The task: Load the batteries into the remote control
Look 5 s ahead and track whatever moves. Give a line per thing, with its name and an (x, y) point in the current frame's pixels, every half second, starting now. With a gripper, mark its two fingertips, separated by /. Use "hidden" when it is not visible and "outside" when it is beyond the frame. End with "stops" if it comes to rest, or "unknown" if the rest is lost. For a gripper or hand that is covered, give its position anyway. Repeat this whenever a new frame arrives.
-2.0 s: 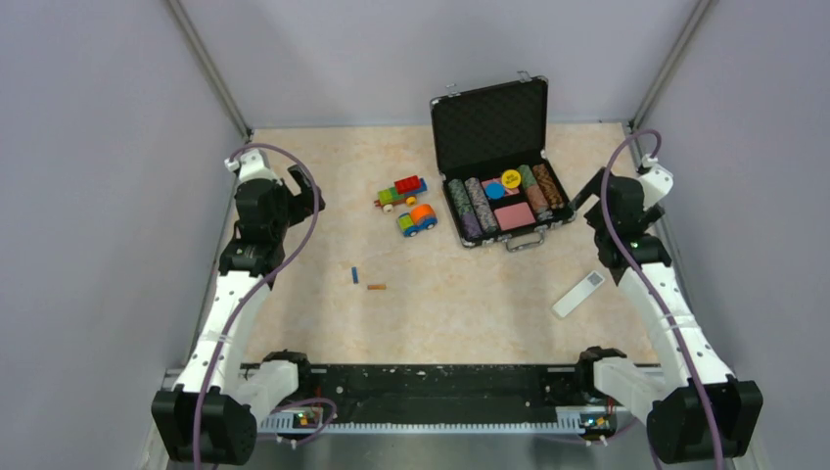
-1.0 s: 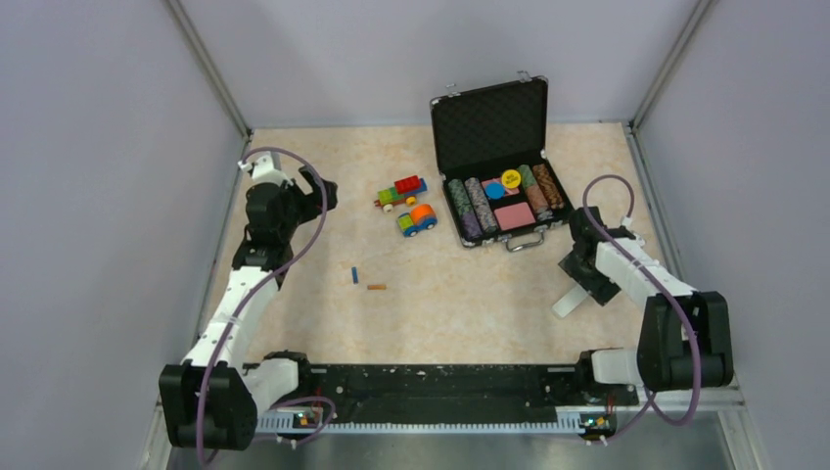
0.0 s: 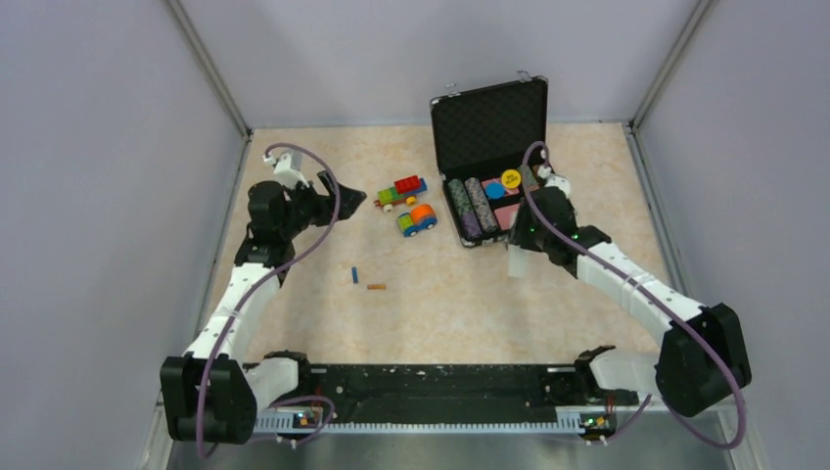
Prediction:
white remote control: (520, 247) (449, 251) (428, 253) (427, 252) (418, 243) (416, 242) (405, 226) (399, 213) (398, 201) stops
white battery cover: hidden hidden hidden hidden hidden hidden (411, 232) (412, 226) (415, 214) stops
robot's left gripper: (340, 199)/(364, 193) (391, 215)/(408, 210) (409, 228)/(416, 224) (413, 224)/(416, 222) (413, 220)/(416, 219) (411, 228)/(423, 222) (410, 220)/(413, 218) (387, 195)/(390, 192) (387, 185)/(389, 180) stops
robot's right gripper: (512, 233)/(525, 236) (428, 244)/(439, 237) (413, 247)/(423, 239) (408, 248)/(426, 235) (413, 260)/(427, 250) (413, 254)/(423, 245) (399, 251)/(423, 235) (425, 198)/(446, 209) (403, 198)/(414, 219) (404, 203)/(404, 207) (402, 203)/(404, 211)

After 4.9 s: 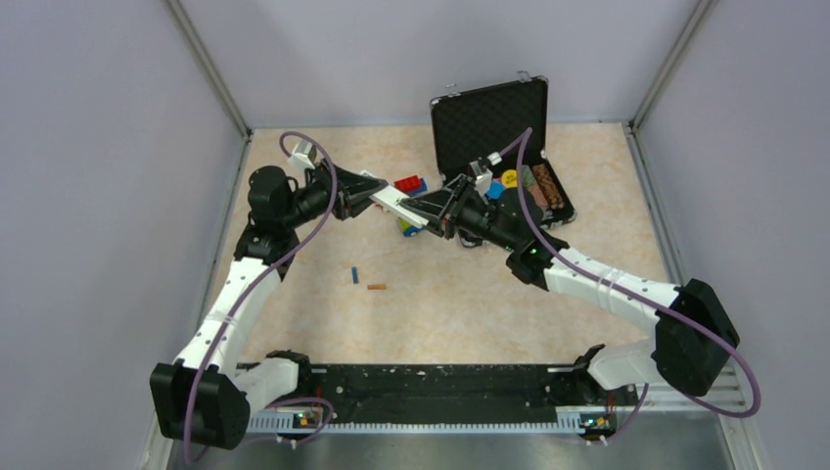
white remote control: (394, 200) (384, 200) (380, 213) (353, 232) (349, 239) (343, 230) (300, 240) (296, 243) (302, 241) (312, 238) (334, 229)
white battery cover: (411, 214) (404, 218) (410, 237) (423, 247) (425, 275) (424, 281) stops
orange battery: (376, 287) (376, 287) (376, 287) (376, 287) (376, 287) (376, 287) (376, 287) hidden hidden hidden (403, 257)
robot's left gripper: (383, 186)/(383, 180) (373, 182)/(375, 179) (369, 199)/(372, 196) (341, 217)/(346, 214) (348, 227)/(353, 226) (334, 215)/(340, 215) (284, 229)/(290, 224) (281, 234)/(286, 229) (284, 231)/(289, 226) (291, 233)/(297, 228) (323, 216)/(328, 213)
robot's right gripper: (403, 203)/(403, 208) (401, 211)/(407, 225) (404, 231)/(406, 235) (418, 241)/(419, 242) (440, 264)/(445, 265) (409, 267)/(422, 264) (367, 295)/(384, 276) (367, 290)/(375, 274) (371, 294)/(379, 276) (376, 293)/(377, 290) (404, 265)/(406, 263)

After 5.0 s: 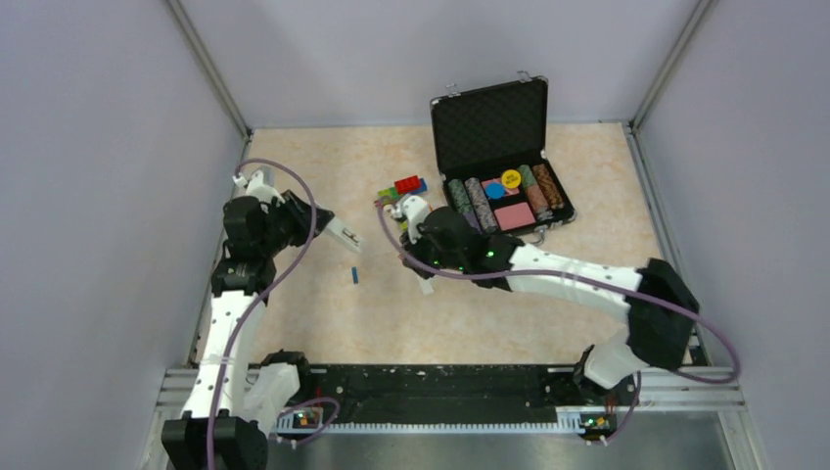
white remote control: (336, 229) (364, 207) (376, 194) (370, 180) (370, 180) (370, 179) (371, 180) (370, 189) (354, 213) (330, 229) (315, 236)
orange battery: (403, 257) (416, 211) (396, 198) (385, 190) (383, 190) (382, 193) (385, 214) (406, 319) (406, 324) stops
robot's left gripper: (326, 215)/(331, 213) (359, 190)/(361, 191) (371, 175)/(372, 175) (367, 164)/(367, 163) (366, 164)/(367, 162) (366, 163)/(367, 161) (366, 163)/(367, 162) (366, 174)/(368, 171) (343, 205)/(348, 201) (319, 218)/(325, 214) (302, 229)/(308, 224)
robot's right gripper: (405, 260)/(407, 258) (413, 214)/(416, 211) (393, 200)/(395, 197) (382, 194)/(385, 190) (381, 196)/(384, 191) (382, 197)/(385, 192) (377, 199)/(384, 190) (382, 197)/(392, 187) (407, 263)/(422, 255) (407, 307)/(429, 306) (401, 323)/(415, 328)

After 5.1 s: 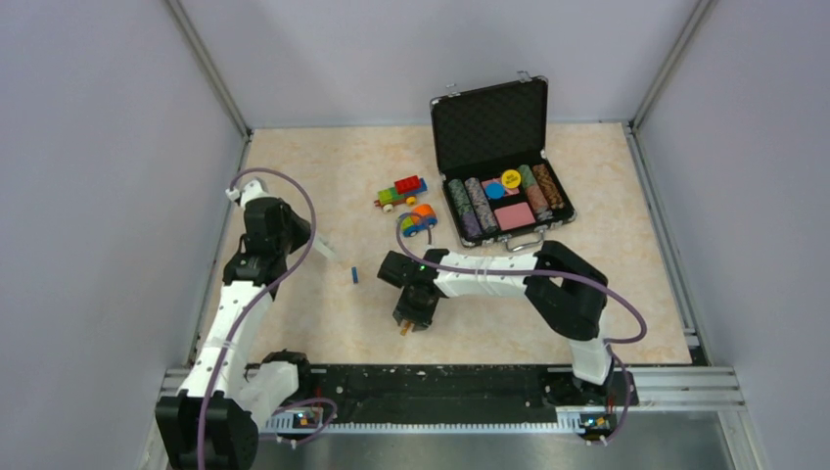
white remote control: (313, 238) (323, 238) (345, 237) (392, 232) (400, 229) stops
orange battery: (406, 326) (410, 315) (418, 286) (431, 210) (409, 219) hidden hidden hidden hidden hidden hidden
robot's left gripper: (300, 228)/(306, 223) (300, 228)/(305, 224) (340, 226)/(345, 223) (393, 216)/(395, 214) (399, 210)/(399, 210) stops
robot's right gripper: (402, 323)/(413, 328) (411, 323)/(413, 324) (419, 280)/(421, 281) (428, 208)/(429, 207) (404, 222)/(405, 220) (402, 230)/(403, 229) (404, 233)/(405, 231) stops

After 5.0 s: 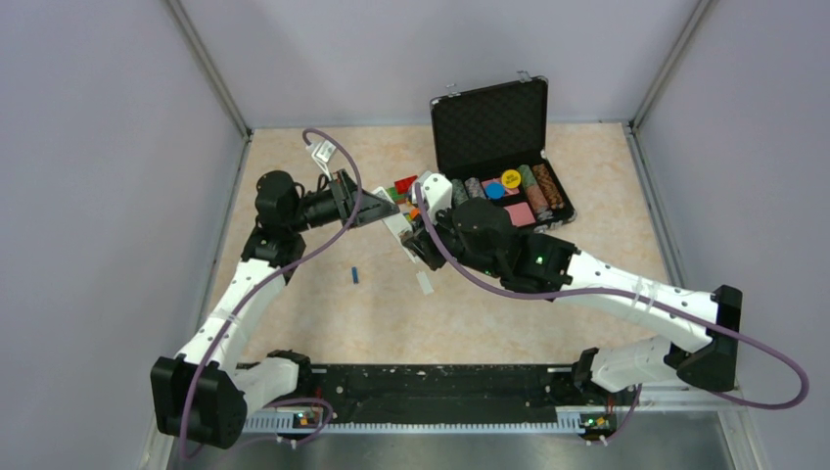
white remote control: (397, 225) (397, 225) (397, 224) (396, 219) (394, 212) (390, 207) (390, 206) (389, 205) (388, 202) (387, 198) (385, 196)
robot's left gripper: (397, 207)/(398, 206) (397, 208)/(398, 206) (396, 205)/(397, 204) (396, 202)/(397, 201) (387, 192)/(388, 191) (384, 190)/(386, 188) (384, 191)/(385, 189) (383, 190)/(385, 189) (382, 188)/(384, 187) (382, 183)/(382, 181) (382, 180)/(382, 178)
robot's right gripper: (404, 239)/(406, 237) (402, 241)/(407, 236) (400, 244)/(413, 232) (410, 223)/(450, 208) (404, 220)/(438, 230) (398, 209)/(426, 225) (395, 206)/(421, 225) (395, 216)/(413, 229) (399, 214)/(412, 225) (395, 212)/(404, 221) (393, 212)/(407, 226)

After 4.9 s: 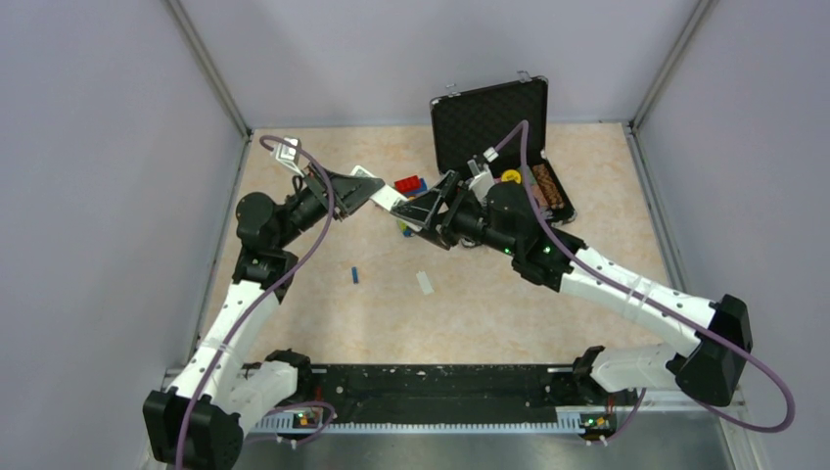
white remote control: (385, 196) (386, 193) (384, 193) (366, 200) (285, 214) hidden hidden hidden hidden (348, 223) (385, 218)
orange battery: hidden (406, 206) (402, 208) (382, 213) (304, 224) hidden hidden hidden hidden (348, 234) hidden
blue battery: (354, 275) (354, 275) (354, 275) (354, 275) (354, 275) hidden hidden hidden hidden (411, 236) (406, 224)
robot's left gripper: (382, 181)/(382, 179) (383, 177)/(382, 175) (376, 176)/(377, 174) (354, 182)/(358, 181) (276, 205)/(283, 201) (230, 223)/(237, 217) (227, 225)/(234, 220) (228, 225)/(235, 219) (257, 219)/(265, 215) (359, 202)/(365, 200) (394, 192)/(396, 190)
robot's right gripper: (393, 212)/(407, 226) (395, 215)/(409, 228) (397, 223)/(415, 222) (400, 225)/(422, 223) (357, 257)/(378, 251) (355, 277)/(370, 271) (357, 276)/(367, 270) (367, 276)/(368, 275) (406, 274)/(407, 273) (420, 235)/(421, 234) (411, 227)/(412, 226)

